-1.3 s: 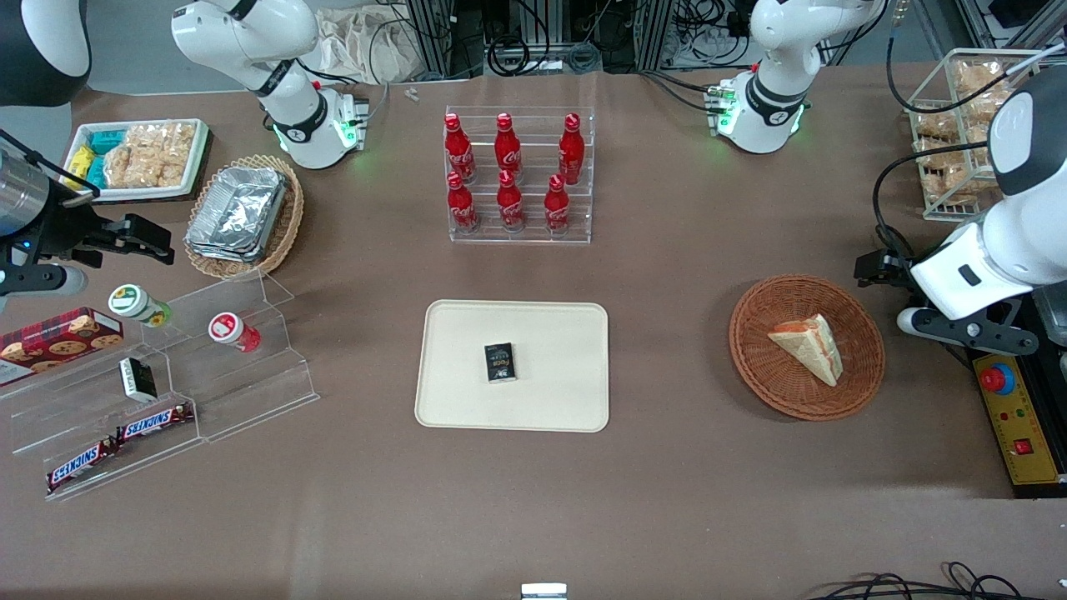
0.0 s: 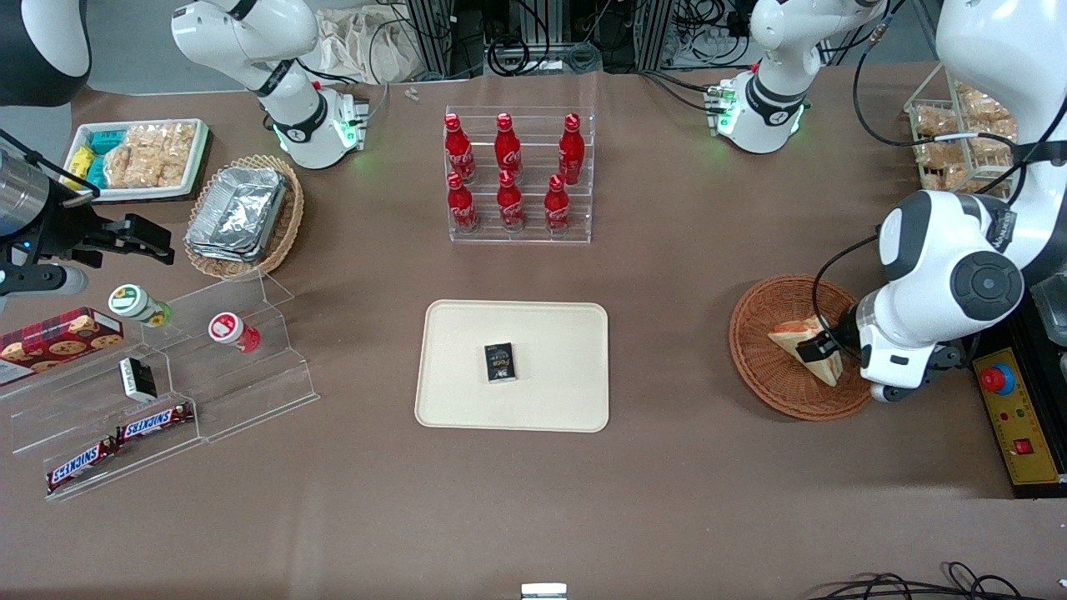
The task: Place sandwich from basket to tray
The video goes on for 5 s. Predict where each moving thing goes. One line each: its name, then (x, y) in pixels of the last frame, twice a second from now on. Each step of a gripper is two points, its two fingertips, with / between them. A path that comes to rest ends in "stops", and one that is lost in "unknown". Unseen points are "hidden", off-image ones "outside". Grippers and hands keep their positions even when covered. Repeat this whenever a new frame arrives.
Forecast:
wrapped triangular sandwich: (810, 347) (810, 347) (810, 347) (810, 347) (813, 348) (819, 344) (747, 324) hidden hidden hidden (572, 372)
gripper: (810, 358)/(852, 331) (813, 350)/(852, 320) (809, 352)/(846, 322) (801, 353)/(834, 323) (801, 353)/(823, 332) (823, 352)/(834, 342) (766, 332)/(777, 326) (590, 313)/(601, 310) (568, 355)/(578, 354) (565, 363)/(588, 361) (577, 377)/(624, 370)

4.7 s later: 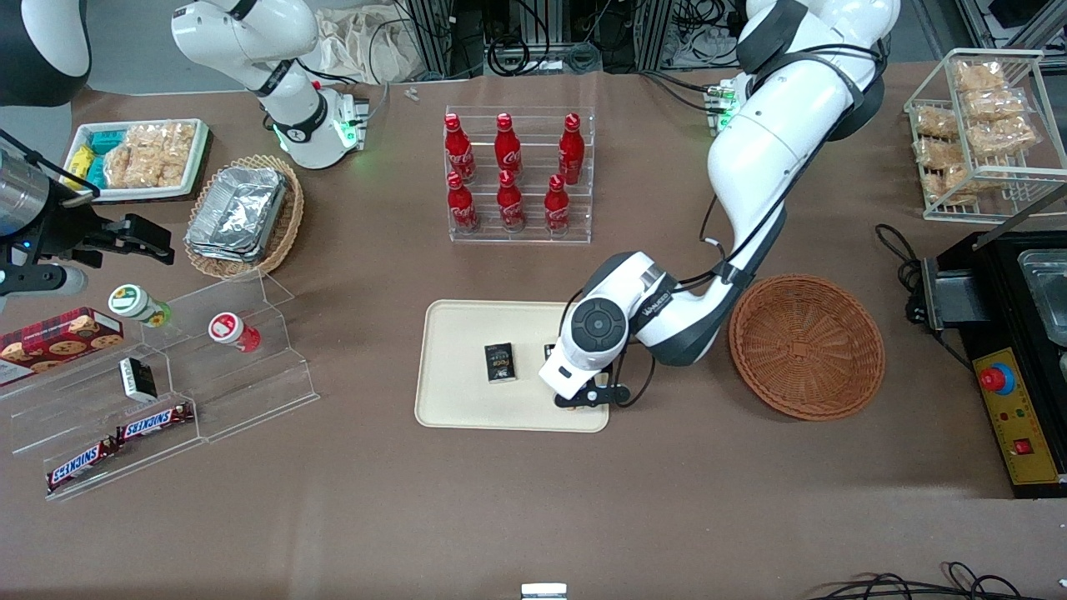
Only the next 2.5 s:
gripper: (566, 364)/(599, 360) (597, 388)/(645, 378) (715, 416)/(765, 393) (867, 406)/(922, 391) (862, 347)/(922, 339) (812, 278)/(874, 279)

